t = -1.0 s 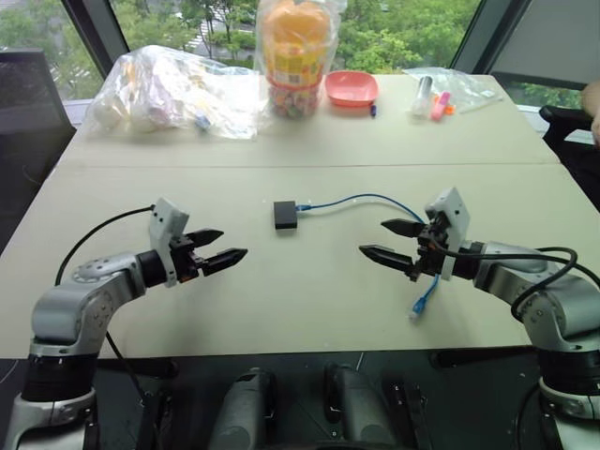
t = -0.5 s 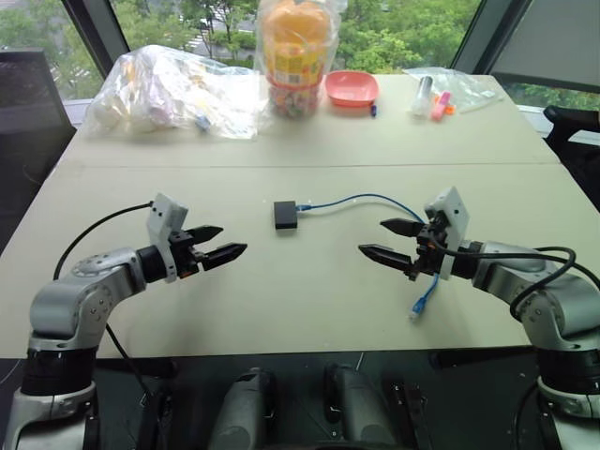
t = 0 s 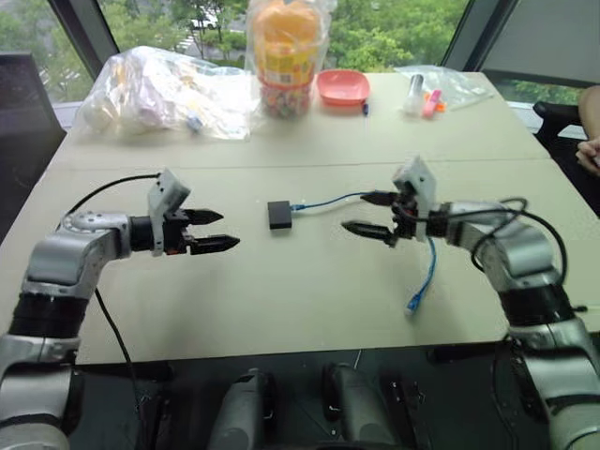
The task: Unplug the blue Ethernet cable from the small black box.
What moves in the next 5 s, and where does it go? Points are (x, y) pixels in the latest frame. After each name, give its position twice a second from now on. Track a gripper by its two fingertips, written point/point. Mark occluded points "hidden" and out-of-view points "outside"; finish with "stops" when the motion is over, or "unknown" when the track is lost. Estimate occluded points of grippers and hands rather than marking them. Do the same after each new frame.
small black box: (285, 215) (285, 215) (290, 198) (296, 153) (298, 128) (296, 135) (295, 137) (302, 152) (305, 151) (294, 147) (277, 136)
blue Ethernet cable: (390, 234) (390, 234) (393, 228) (395, 204) (394, 186) (392, 188) (390, 189) (394, 190) (396, 189) (412, 197) (430, 201)
left gripper: (224, 217)/(240, 241) (212, 230)/(227, 257) (210, 220)/(228, 242) (252, 169)/(263, 176) (292, 144)/(298, 147) (296, 140)/(302, 143) (295, 142)/(301, 144) (302, 155)/(307, 157) (305, 155)/(310, 157) (295, 151)/(300, 152) (279, 141)/(284, 142)
right gripper: (360, 197)/(340, 224) (317, 199)/(306, 227) (320, 192)/(317, 199) (329, 145)/(328, 148) (335, 119)/(334, 123) (334, 126)/(333, 130) (360, 139)/(340, 172) (326, 140)/(323, 138) (326, 138)/(323, 136) (345, 135)/(342, 132) (367, 133)/(364, 129)

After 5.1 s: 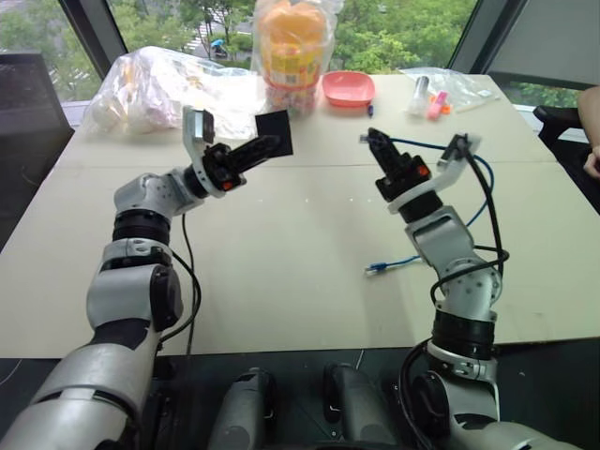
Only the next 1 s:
small black box: (274, 134) (297, 149) (322, 166)
blue Ethernet cable: (434, 202) (441, 211) (455, 223)
left gripper: (276, 139)/(280, 140) (298, 153)/(303, 156) (321, 168)/(326, 174)
right gripper: (371, 132)/(368, 128) (387, 147)/(384, 147) (410, 165)/(407, 170)

